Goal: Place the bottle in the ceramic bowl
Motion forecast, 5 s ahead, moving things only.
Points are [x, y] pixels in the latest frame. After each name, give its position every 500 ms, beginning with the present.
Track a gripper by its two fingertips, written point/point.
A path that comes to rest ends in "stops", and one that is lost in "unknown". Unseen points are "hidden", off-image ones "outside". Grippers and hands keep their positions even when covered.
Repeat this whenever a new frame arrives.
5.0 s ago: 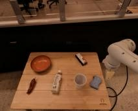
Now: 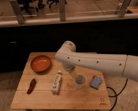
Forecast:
robot's right gripper: [74, 80]/[63, 69] [72, 81]/[61, 71] [69, 82]/[58, 74] [67, 84]/[56, 77] [66, 84]/[54, 77] [66, 83]/[54, 77] [63, 79]/[56, 76] [60, 74]/[59, 73] [60, 73]/[58, 72] stops

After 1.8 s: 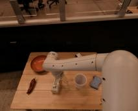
robot's right gripper: [66, 84]/[55, 77] [66, 83]/[54, 77] [65, 81]/[54, 76] [61, 77]/[57, 76] [60, 72]/[59, 71] [62, 74]/[56, 72] [61, 74]/[57, 72] [62, 74]/[56, 72] [62, 74]/[56, 72] [63, 74]/[56, 72] [61, 72]/[58, 71]

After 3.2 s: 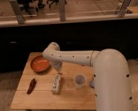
robot's right gripper: [61, 74]/[57, 72] [62, 74]/[56, 72] [63, 75]/[55, 72] [62, 73]/[57, 71] [61, 73]/[58, 71] [65, 76]/[55, 72] [63, 73]/[57, 70] [61, 71]/[59, 71] [65, 75]/[57, 72] [64, 74]/[58, 71] [63, 74]/[59, 72]

